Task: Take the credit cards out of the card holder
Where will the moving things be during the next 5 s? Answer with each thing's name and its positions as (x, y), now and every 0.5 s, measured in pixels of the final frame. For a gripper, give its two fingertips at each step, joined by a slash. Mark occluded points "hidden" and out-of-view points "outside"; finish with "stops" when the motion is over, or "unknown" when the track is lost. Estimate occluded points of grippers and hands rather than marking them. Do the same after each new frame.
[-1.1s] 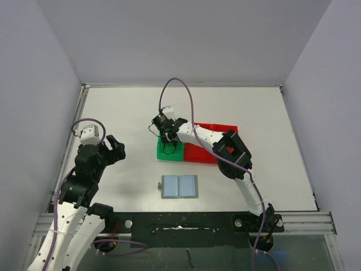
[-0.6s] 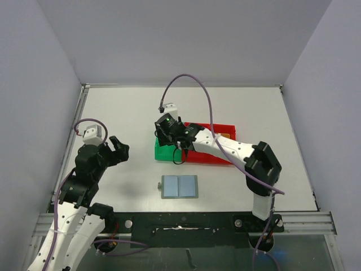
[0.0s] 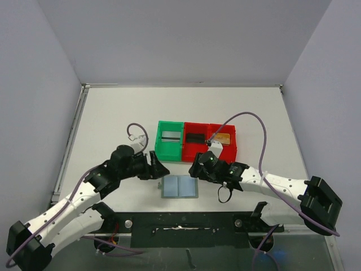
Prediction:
robot's left gripper: (160, 171)/(169, 171) (168, 182)/(178, 181) (163, 187)/(173, 186) (163, 191)/(166, 191) (165, 191)/(166, 191) (165, 191)/(166, 191) (166, 190)/(167, 190) (165, 191)/(166, 191) (165, 192)/(166, 192) (165, 192)/(166, 192) (164, 186)/(171, 185)
robot's right gripper: (190, 171)/(197, 172) (187, 177)/(192, 179) (189, 182)/(193, 183) (189, 184)/(192, 185) (187, 184)/(188, 185) (174, 182)/(177, 182) (179, 176)/(187, 177) (190, 185)/(198, 187) (190, 184)/(190, 184) (184, 183)/(185, 183) (191, 190)/(192, 190)

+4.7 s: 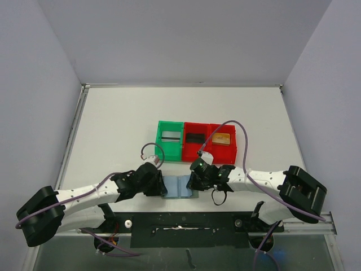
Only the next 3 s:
robot's left gripper: (163, 191)/(167, 191) (165, 187)/(173, 186) (167, 189)/(174, 188) (168, 189)/(175, 188) (173, 190)/(175, 189) (166, 182)/(173, 181) (128, 148)/(146, 143)
robot's right gripper: (188, 187)/(188, 187) (191, 190)/(192, 190) (190, 190)/(191, 190) (190, 190)/(190, 190) (189, 190)/(189, 190) (196, 176)/(208, 179) (225, 135)/(246, 140)

